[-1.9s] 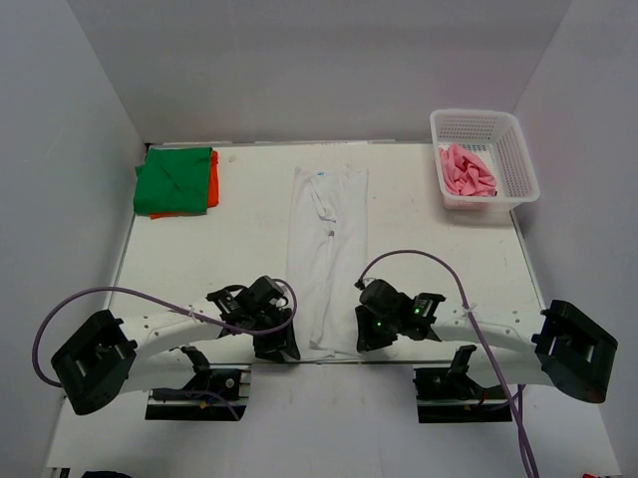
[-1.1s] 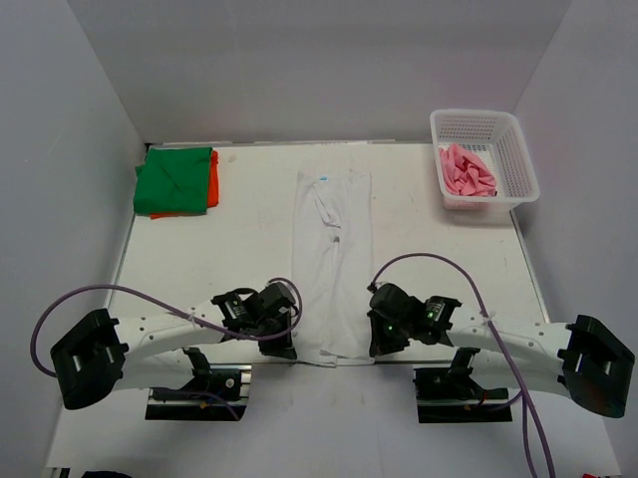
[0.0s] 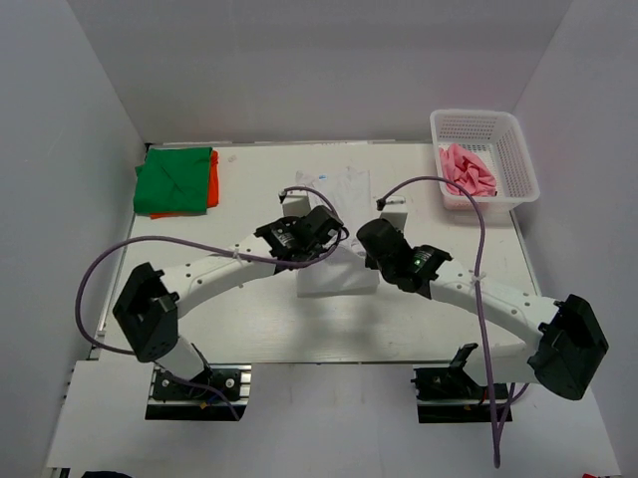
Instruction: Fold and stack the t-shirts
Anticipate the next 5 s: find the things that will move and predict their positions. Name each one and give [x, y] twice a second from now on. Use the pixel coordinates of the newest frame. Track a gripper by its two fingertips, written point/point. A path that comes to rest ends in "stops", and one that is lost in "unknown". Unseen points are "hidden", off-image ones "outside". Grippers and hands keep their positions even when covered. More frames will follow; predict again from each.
white t-shirt: [335, 235] [335, 232] [335, 230] [335, 230] [335, 230] [335, 230] [335, 230] [335, 230] [335, 229] [335, 233] [331, 257]
robot's left gripper: [308, 244]/[308, 244] [304, 231]/[304, 231] [287, 209]/[313, 202] [260, 247]/[290, 237] [241, 289]/[271, 274] [239, 288]/[268, 273] [277, 284]/[305, 276] [294, 288]/[308, 285] [300, 282]/[300, 282] [301, 281]/[301, 281] [302, 271]/[302, 271]
robot's right gripper: [374, 249]/[374, 249] [372, 235]/[372, 235] [364, 212]/[374, 213] [334, 238]/[359, 234] [311, 243]/[333, 237] [314, 211]/[339, 206] [359, 249]/[387, 250] [362, 276]/[383, 278] [371, 278]/[371, 278] [371, 281]/[371, 281] [377, 273]/[377, 273]

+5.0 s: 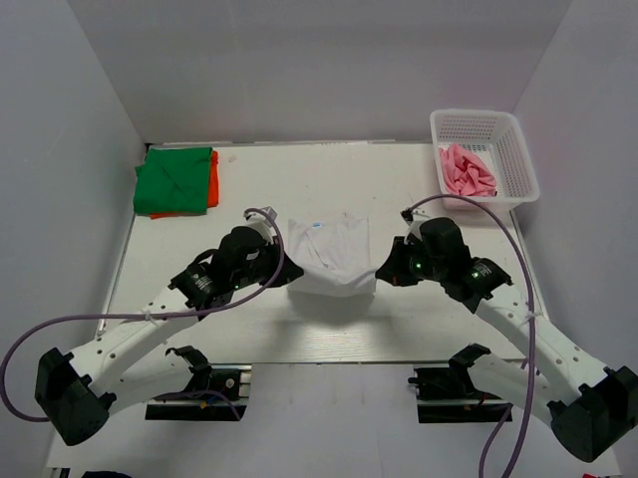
white t-shirt: [331, 257] [333, 250] [331, 241] [330, 234] [329, 233] [329, 233] [319, 228] [272, 213] [219, 192] [200, 177] [188, 179]
robot's left gripper: [302, 271]/[302, 271] [295, 229]/[295, 229] [288, 206]/[288, 206] [288, 204]/[290, 203] [280, 209]/[307, 199] [287, 234]/[313, 229] [299, 220]/[299, 220] [241, 181]/[241, 181] [189, 156]/[189, 156] [177, 144]/[177, 144] [146, 159]/[167, 162]
robot's right gripper: [377, 273]/[377, 273] [380, 237]/[380, 237] [375, 215]/[375, 215] [364, 201]/[372, 203] [357, 198]/[381, 202] [370, 218]/[395, 221] [385, 222]/[412, 226] [388, 222]/[417, 225] [386, 225]/[414, 228] [386, 224]/[413, 227] [383, 218]/[411, 221]

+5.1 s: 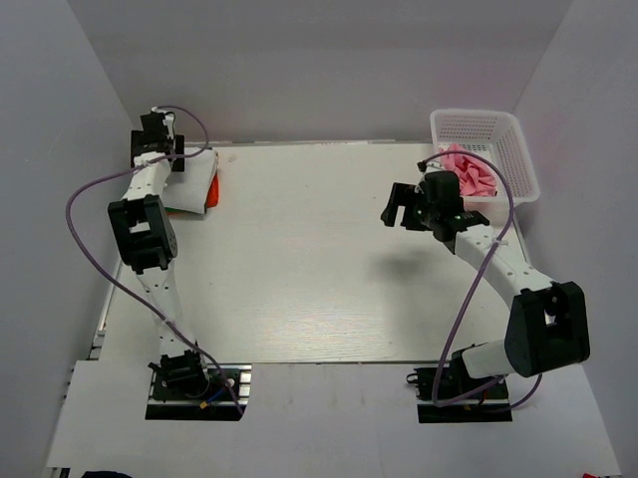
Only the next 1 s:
robot's left gripper: [140, 164]/[170, 166] [166, 173]/[197, 165] [218, 216]/[246, 215]
robot's right gripper: [383, 216]/[411, 219] [391, 219]/[419, 222] [396, 228]/[425, 230]

